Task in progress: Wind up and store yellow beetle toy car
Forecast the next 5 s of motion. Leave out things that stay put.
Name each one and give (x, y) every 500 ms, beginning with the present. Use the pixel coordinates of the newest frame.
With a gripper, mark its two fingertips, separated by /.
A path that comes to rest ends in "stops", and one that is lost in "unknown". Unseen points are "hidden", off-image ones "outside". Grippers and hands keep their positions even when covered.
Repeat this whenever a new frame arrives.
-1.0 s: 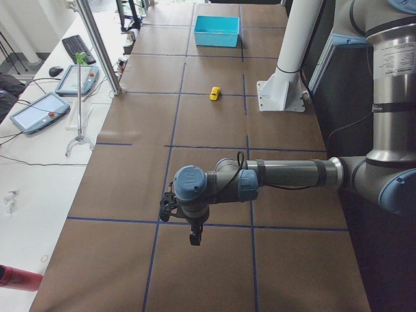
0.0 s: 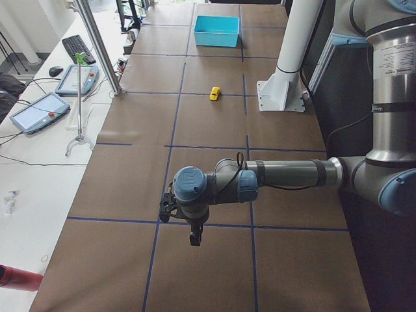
robot's left gripper: (198, 239)/(202, 214) (196, 238)/(200, 213) (188, 210)/(197, 188) (179, 149)/(192, 135) (181, 111)/(197, 103) (198, 91)/(214, 88) (208, 82)/(223, 84) (210, 82)/(224, 84) (207, 85)/(222, 86) (210, 87)/(224, 90) (210, 88)/(223, 91)

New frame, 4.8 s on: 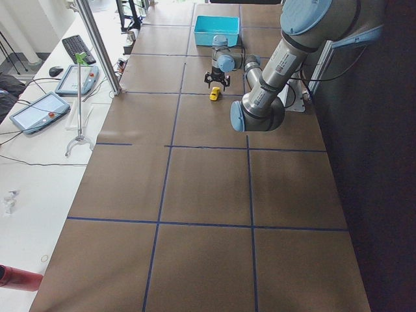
yellow beetle toy car: (215, 94) (215, 94) (215, 94) (214, 94) (211, 94) (203, 94) (204, 100) (205, 107) (206, 113) (206, 117) (206, 120)
robot's left gripper: (210, 88)/(224, 91) (209, 89)/(223, 92) (210, 89)/(222, 92) (211, 90)/(218, 92) (205, 89)/(212, 90) (200, 90)/(207, 91) (201, 95)/(209, 96) (203, 100)/(211, 101) (202, 109)/(210, 110) (202, 114)/(210, 114) (200, 114)/(215, 115)

